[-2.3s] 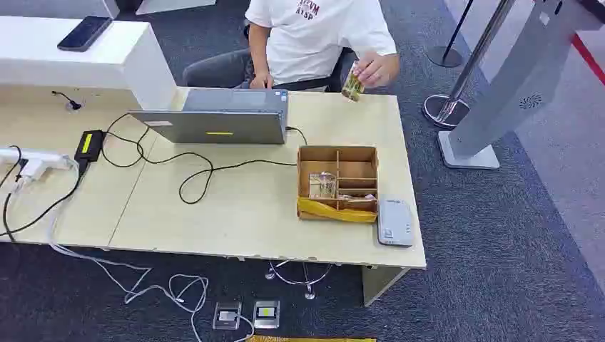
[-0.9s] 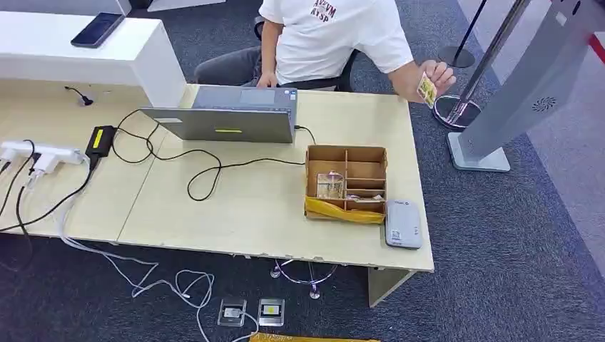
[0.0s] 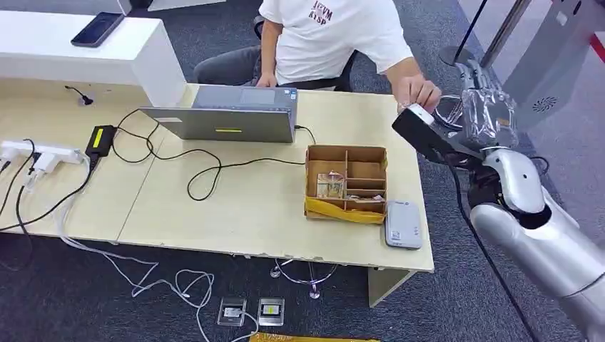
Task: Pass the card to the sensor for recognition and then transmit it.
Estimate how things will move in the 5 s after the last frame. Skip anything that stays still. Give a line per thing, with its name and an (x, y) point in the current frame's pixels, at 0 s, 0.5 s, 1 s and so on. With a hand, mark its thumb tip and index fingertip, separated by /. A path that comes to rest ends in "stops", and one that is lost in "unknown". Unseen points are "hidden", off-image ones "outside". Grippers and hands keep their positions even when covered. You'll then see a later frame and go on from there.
yellow printed card: hidden (405, 134) (407, 113) (413, 118) (414, 140) (420, 168) (417, 187) (410, 202) (406, 209) stops
robot hand: (441, 117)/(458, 63) (415, 128)/(426, 77) (410, 116)/(417, 100) (410, 121)/(416, 106) (408, 143)/(413, 128) (414, 170)/(418, 157) (411, 190)/(416, 177) (404, 204)/(410, 192) (401, 210)/(407, 198) stops
human hand on the right: (402, 110)/(413, 105) (391, 122)/(401, 125) (396, 122)/(406, 120) (386, 133)/(395, 138) (368, 142)/(377, 150) (360, 143)/(370, 151) stops

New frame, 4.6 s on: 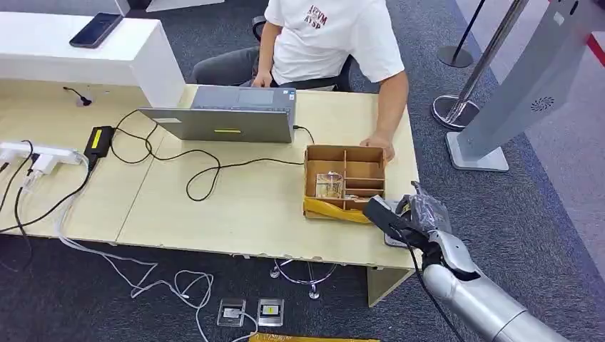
yellow printed card: (405, 212) (405, 212) (419, 191) (444, 141) (439, 89) (409, 94) (350, 113) (326, 135) stops
robot hand: (399, 213)/(406, 200) (399, 213)/(406, 201) (413, 194)/(420, 182) (438, 145)/(444, 131) (433, 94)/(441, 79) (411, 101)/(419, 79) (419, 112)/(432, 66) (374, 174)/(373, 126) (362, 191)/(362, 147) (348, 204)/(354, 162) (347, 212)/(354, 172)
human hand on the right: (361, 144)/(371, 151) (360, 144)/(371, 151) (359, 144)/(370, 151) (367, 137)/(374, 145) (416, 105)/(433, 101) (394, 100)/(405, 100) (360, 107)/(348, 116) (334, 131)/(331, 140) (331, 131)/(325, 140) stops

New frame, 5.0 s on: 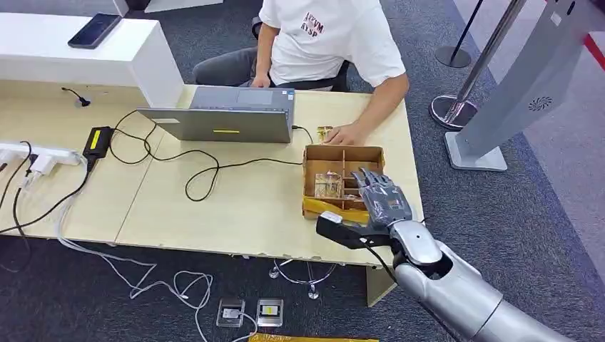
yellow printed card: (360, 197) (360, 197) (360, 197) (360, 197) (360, 199) (360, 201) (366, 176) (376, 134) (379, 105) (354, 127) (335, 145)
robot hand: (347, 212)/(354, 172) (349, 212)/(356, 173) (351, 213)/(358, 172) (355, 214)/(358, 175) (357, 211)/(359, 191) (357, 210)/(357, 198) (363, 184)/(364, 171) (374, 142)/(378, 124) (384, 108)/(392, 81) (391, 102)/(407, 54) (423, 94)/(456, 26)
human hand on the right: (330, 131)/(323, 141) (330, 131)/(323, 141) (330, 131)/(323, 142) (331, 132)/(325, 142) (330, 133)/(324, 144) (330, 134)/(326, 145) (340, 128)/(339, 137) (356, 117)/(360, 123) (366, 111)/(374, 116) (354, 127)/(358, 137) (344, 140)/(346, 152)

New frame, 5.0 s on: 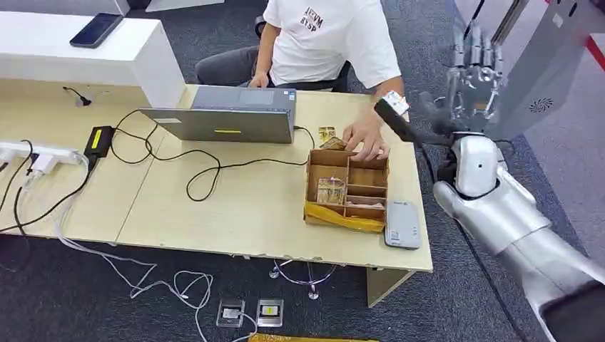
yellow printed card: (335, 145) (363, 121) (361, 194) (361, 197) stops
human hand on the left: (266, 88)/(258, 92) (268, 88)/(260, 92) (262, 89)/(254, 93) (262, 89)/(255, 93) (263, 89)/(255, 93) (263, 89)/(255, 93) (263, 89)/(255, 93) (259, 85)/(244, 88) (247, 99)/(223, 90) (245, 99)/(224, 93) (242, 84)/(225, 81)
human hand on the right: (344, 140)/(346, 152) (358, 120)/(360, 128) (366, 182)/(365, 191) (363, 189)/(360, 204) (361, 195)/(355, 217) (377, 193)/(380, 218) (393, 198)/(406, 221) (391, 158)/(406, 174) (371, 149)/(389, 163) (369, 149)/(387, 164) (359, 145)/(372, 155)

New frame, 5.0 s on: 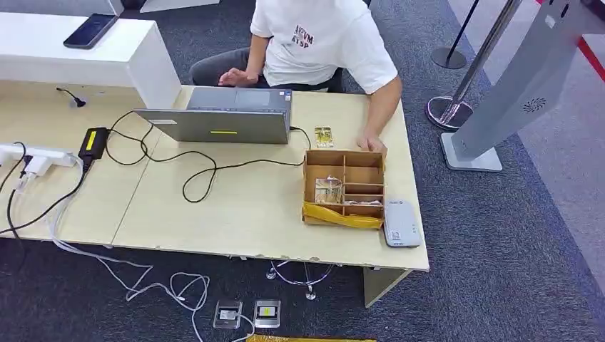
human hand on the left: (242, 84)/(225, 81) (238, 85)/(222, 84) (235, 86)/(220, 86) (233, 87)/(218, 88) (231, 87)/(217, 88) (231, 87)/(217, 88) (230, 87)/(217, 88) (229, 86)/(216, 88) (228, 86)/(216, 87) stops
human hand on the right: (359, 145)/(372, 155) (337, 129)/(345, 143) (314, 114)/(319, 131) (300, 97)/(300, 117) (297, 97)/(299, 117) (297, 94)/(298, 112) (303, 105)/(304, 121) (295, 98)/(297, 111) (284, 85)/(286, 97) (275, 76)/(278, 85) (275, 77)/(278, 86)

